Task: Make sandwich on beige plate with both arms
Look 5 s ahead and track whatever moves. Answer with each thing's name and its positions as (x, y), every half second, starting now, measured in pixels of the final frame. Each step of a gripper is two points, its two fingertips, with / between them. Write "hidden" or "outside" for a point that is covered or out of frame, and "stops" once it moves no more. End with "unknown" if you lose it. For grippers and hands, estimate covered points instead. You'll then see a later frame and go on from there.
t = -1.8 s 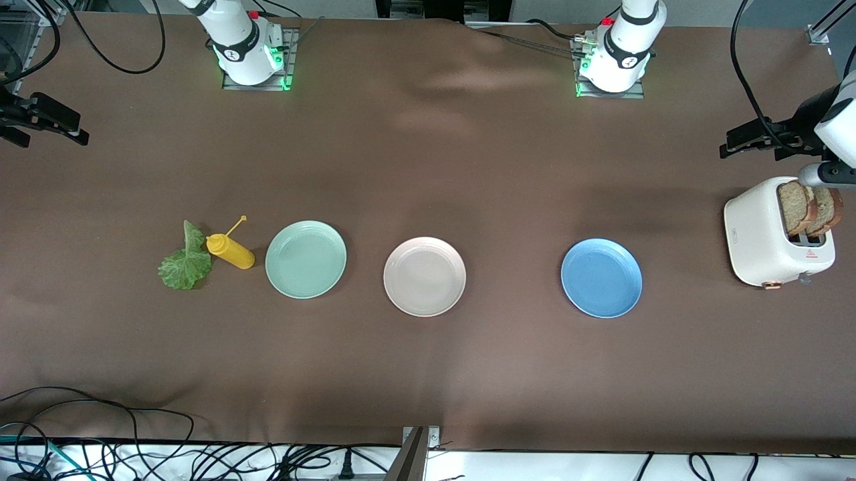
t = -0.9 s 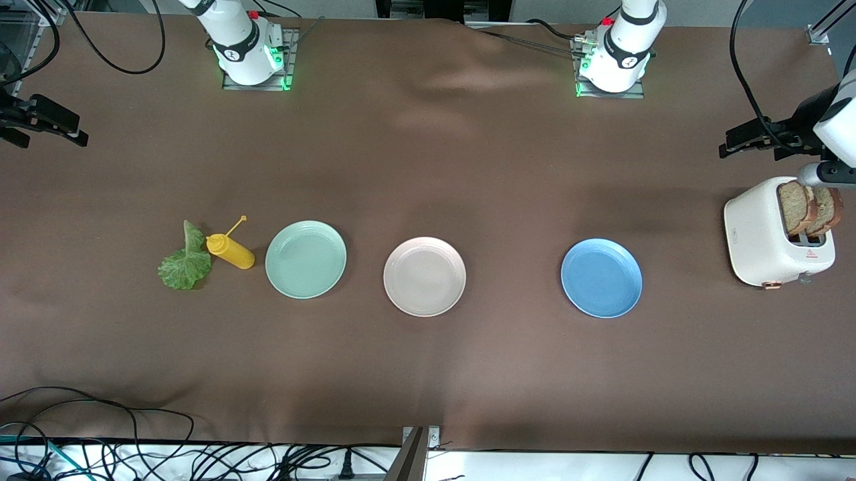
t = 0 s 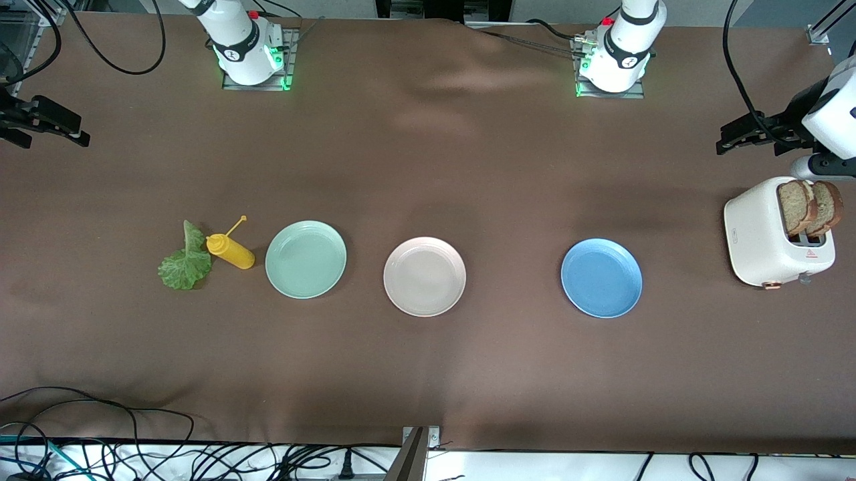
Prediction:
robot's left gripper: (719, 148)/(773, 150) (719, 148)/(772, 150) (719, 148)/(772, 150) (718, 149)/(771, 150) (718, 149)/(770, 150) (718, 150)/(770, 152) (717, 151)/(770, 152) (716, 151)/(769, 152) (741, 161)/(794, 161) (777, 176)/(825, 176) (797, 179)/(842, 181)

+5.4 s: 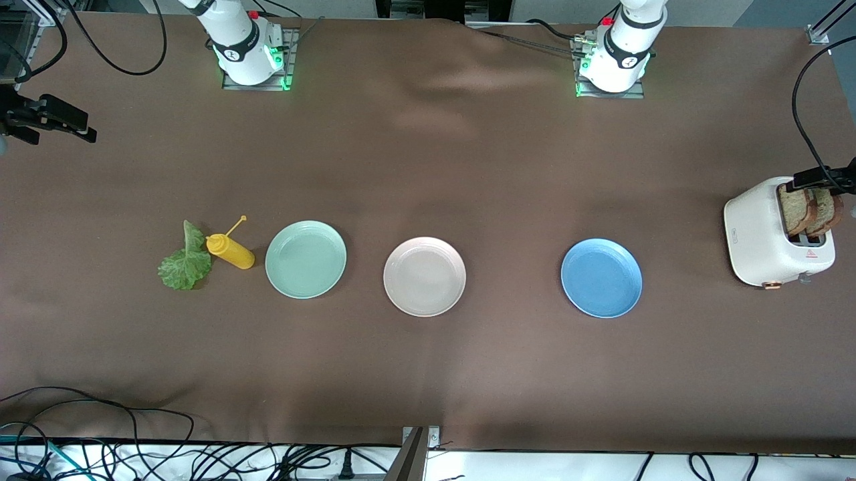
bread slice: (790, 210) (790, 210) (790, 208) (794, 199) (785, 187) (729, 195) (633, 225) (557, 245) (485, 262) (445, 268) (432, 271)
robot's left gripper: (790, 188)/(831, 191) (783, 191)/(822, 194) (788, 195)/(799, 196) (806, 185)/(812, 186) (813, 161)/(816, 162) (749, 176)/(751, 177) (654, 212)/(655, 212) (569, 246)/(570, 245) (500, 258)/(501, 257) (462, 259)/(463, 258) (443, 259)/(444, 258)
robot's right gripper: (39, 139)/(92, 138) (38, 141)/(92, 140) (40, 150)/(93, 149) (40, 151)/(94, 150) (40, 151)/(94, 150) (41, 152)/(94, 151) (42, 159)/(95, 158) (45, 163)/(97, 163) (51, 167)/(101, 167) stops

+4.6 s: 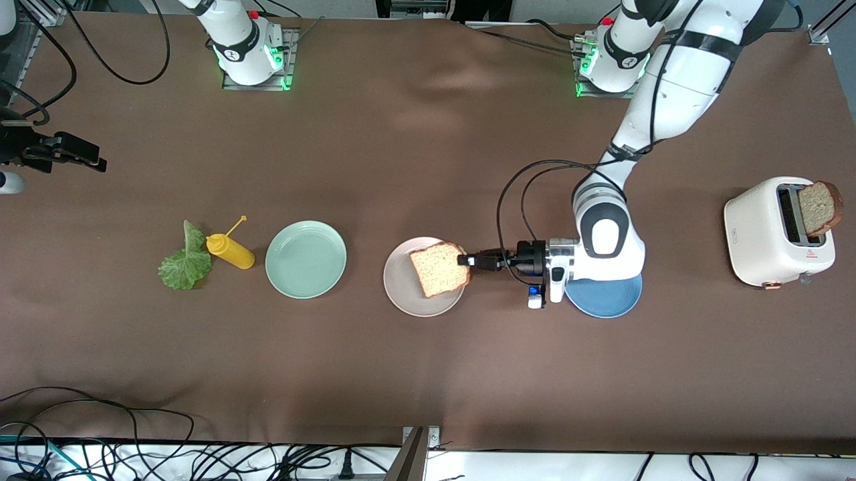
robot's left gripper: (457, 260)/(458, 259) (444, 261)/(444, 260) (440, 265)/(443, 262) (450, 276)/(455, 267) (481, 289)/(489, 277) (500, 283)/(515, 271) (579, 265)/(603, 258) (643, 231)/(682, 228) (677, 197)/(725, 194) (686, 182)/(732, 177) (709, 183)/(754, 175)
robot's right gripper: (51, 168)/(102, 167) (52, 168)/(102, 167) (52, 168)/(103, 167) (52, 168)/(103, 167) (53, 167)/(103, 167) (54, 168)/(105, 167) (62, 172)/(112, 171) (65, 179)/(113, 177) (114, 239)/(156, 236) (153, 263)/(190, 260) (173, 254)/(195, 253)

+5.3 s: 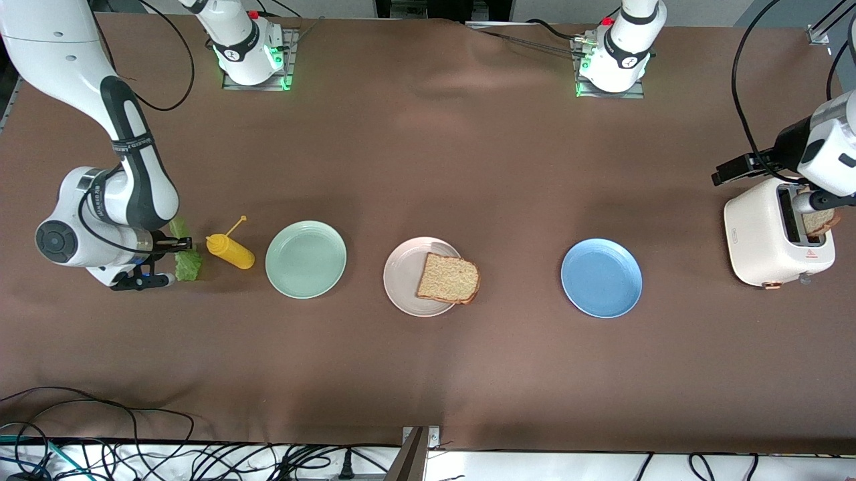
green lettuce leaf: (185, 253) (155, 249) (202, 242) (324, 243) (406, 259) (429, 266) stops
robot's left gripper: (715, 180)/(760, 170) (728, 171)/(774, 161) stops
robot's right gripper: (179, 247)/(187, 247) (151, 243)/(157, 243) (199, 235)/(203, 234) (325, 231)/(329, 232) (425, 259)/(429, 260) (422, 261)/(441, 267) (401, 262)/(435, 272) (299, 260)/(342, 260) (195, 250)/(240, 237) (129, 232)/(163, 208) (140, 258)/(163, 225)

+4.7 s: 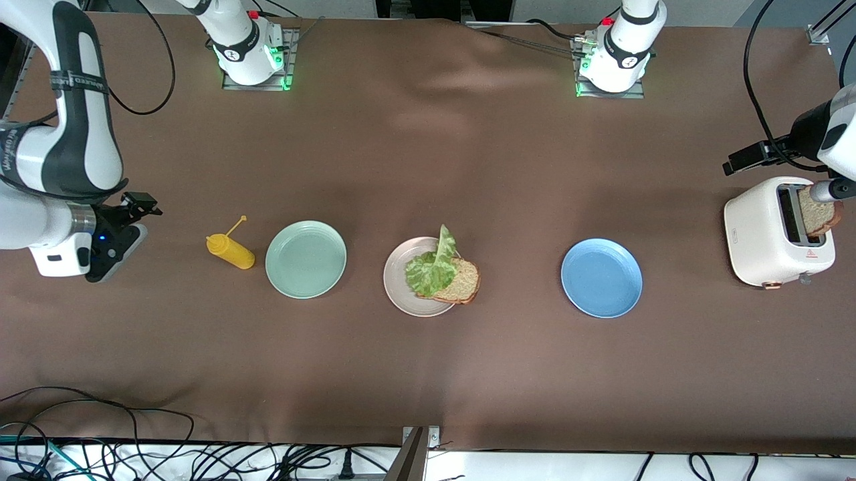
yellow mustard bottle: (231, 250) (231, 250) (231, 250) (231, 250) (231, 251) (226, 252) (230, 253) (252, 255) (283, 257) (305, 259) (350, 254)
robot's right gripper: (128, 244)/(156, 213) (160, 266)/(177, 231) (189, 281)/(199, 246) (224, 268)/(226, 231) (238, 267)/(240, 240) (240, 257)/(240, 252) (227, 253)/(228, 248) (250, 252)/(250, 250) (283, 256)/(284, 254) (313, 266)/(313, 264) (364, 262)/(363, 260)

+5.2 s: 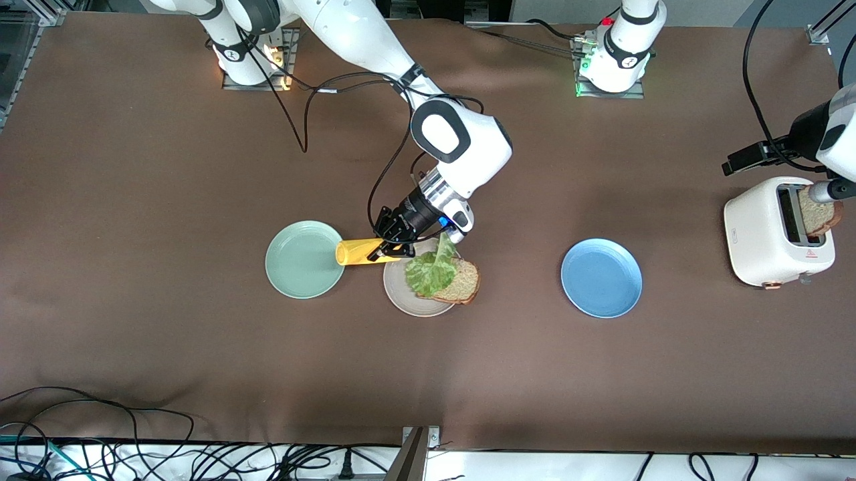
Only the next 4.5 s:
yellow mustard bottle: (364, 251) (336, 254) (313, 249) (325, 242) (272, 232) (223, 228) (233, 230) (229, 239) (230, 247) (230, 247)
robot's right gripper: (369, 260)/(368, 258) (343, 260)/(342, 258) (323, 255)/(323, 253) (326, 247)/(326, 244) (276, 233)/(276, 231) (234, 228)/(233, 226) (242, 229)/(241, 227) (238, 239)/(237, 237) (241, 260)/(239, 241) (189, 268)/(189, 231)

